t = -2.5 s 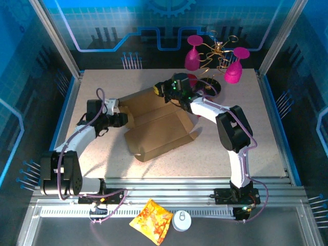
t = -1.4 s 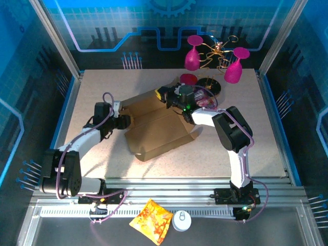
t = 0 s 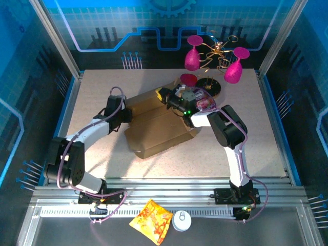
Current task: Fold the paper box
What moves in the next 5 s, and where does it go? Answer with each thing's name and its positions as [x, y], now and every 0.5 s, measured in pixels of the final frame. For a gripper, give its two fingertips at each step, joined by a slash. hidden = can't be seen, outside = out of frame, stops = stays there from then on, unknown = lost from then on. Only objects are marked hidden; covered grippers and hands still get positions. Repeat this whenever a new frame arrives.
brown cardboard box: [158, 119] [158, 118] [158, 117] [157, 117] [155, 117] [154, 115] [156, 111] [157, 110] [157, 112] [157, 110] [158, 109]
robot's left gripper: [124, 114]/[129, 114] [125, 114]/[129, 113] [126, 113]/[126, 113] [124, 113]/[125, 113] [119, 111]/[119, 111] [119, 103]/[119, 103] [120, 98]/[121, 98] stops
robot's right gripper: [156, 91]/[156, 92] [156, 89]/[156, 89] [156, 88]/[156, 88] [156, 87]/[156, 91] [165, 72]/[166, 81] [189, 70]/[191, 76] [181, 58]/[185, 66] [180, 61]/[184, 70] [184, 68]/[186, 71] [180, 73]/[182, 77] [181, 72]/[184, 76]

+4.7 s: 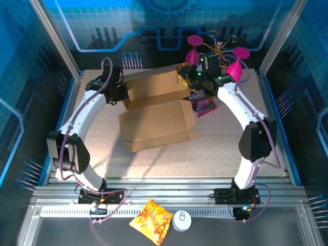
brown cardboard box: [157, 109] [158, 109] [159, 109] [158, 105] [158, 100] stops
robot's right gripper: [178, 75]/[182, 80] [183, 67]/[187, 72] [172, 61]/[176, 67] [182, 67]/[186, 72] [186, 81]/[193, 85] [184, 81]/[188, 83] [178, 82]/[180, 82] [173, 80]/[181, 80] [193, 61]/[202, 59] [188, 61]/[192, 59] [181, 65]/[181, 65]

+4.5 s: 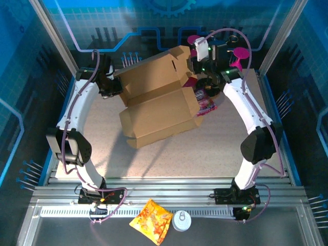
brown cardboard box: [157, 97] [156, 98] [155, 98] [158, 97] [161, 96] [164, 96] [163, 96] [163, 97] [164, 96] stops
robot's left gripper: [119, 93]/[120, 92] [118, 94]/[119, 94] [119, 93]/[119, 93] [120, 93]/[121, 92] [123, 91]/[123, 91] [131, 90]/[131, 90] stops
robot's right gripper: [188, 61]/[192, 59] [181, 65]/[182, 64] [169, 69]/[170, 69] [164, 68]/[176, 60] [215, 39]/[219, 38] [198, 56]/[201, 57] [191, 61]/[193, 61] [182, 65]/[187, 61] [179, 68]/[187, 62] [176, 61]/[184, 56] [175, 62]/[180, 58]

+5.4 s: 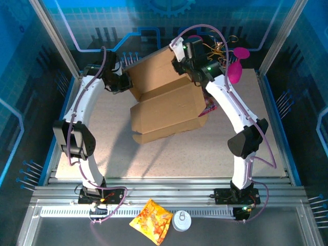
brown cardboard box: [165, 94] [168, 96] [168, 96] [167, 96] [168, 96] [168, 95] [169, 95] stops
robot's right gripper: [176, 61]/[180, 58] [178, 63]/[187, 58] [185, 65]/[197, 59] [199, 54]/[205, 52] [187, 63]/[191, 62] [182, 63]/[188, 60] [186, 62]/[187, 61] [186, 62]/[188, 61] [185, 64]/[188, 62] [188, 63]/[189, 63] [191, 61]/[192, 61]

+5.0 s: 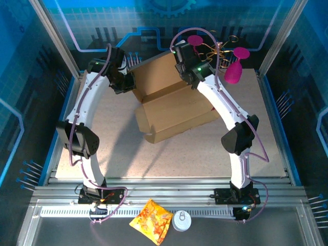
brown cardboard box: [171, 95] [171, 95] [171, 95] [171, 96] [170, 96] [166, 95] [166, 96] [166, 97] [163, 100] [167, 103] [169, 104]
robot's left gripper: [133, 89]/[133, 89] [133, 89]/[133, 89] [132, 89]/[133, 88] [132, 89]/[133, 89] [133, 89]/[134, 89] [127, 89]/[128, 89] [127, 90]/[128, 90] [128, 90]/[129, 90] [125, 93]/[126, 93] [126, 96]/[134, 91] [129, 103]/[139, 98]
robot's right gripper: [191, 61]/[192, 61] [191, 62]/[191, 62] [190, 63]/[193, 61] [191, 66]/[199, 63] [194, 66]/[195, 66] [185, 79]/[198, 74] [184, 71]/[196, 66] [184, 64]/[184, 64] [182, 70]/[183, 70] [185, 74]/[186, 74] [187, 75]/[188, 75]

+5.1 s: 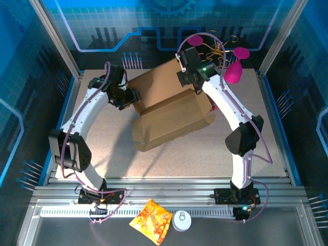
brown cardboard box: [170, 104] [170, 105] [168, 104] [166, 101] [166, 100] [165, 100] [164, 100] [155, 98] [144, 95] [140, 93] [139, 92]
robot's left gripper: [130, 106]/[139, 101] [133, 103]/[137, 101] [134, 102]/[136, 101] [129, 103]/[138, 98] [133, 101]/[138, 99] [132, 97]/[133, 96] [132, 99]/[133, 99] [128, 103]/[129, 103] [113, 112]/[114, 111] [113, 113]/[114, 113] [115, 114]/[115, 113]
robot's right gripper: [187, 76]/[188, 76] [188, 78]/[189, 78] [190, 79]/[190, 79] [192, 79]/[192, 79] [190, 80]/[191, 80] [190, 79]/[191, 79] [190, 82]/[190, 82] [186, 80]/[199, 79] [197, 85]/[209, 92] [167, 96]/[177, 105] [154, 88]/[163, 94]

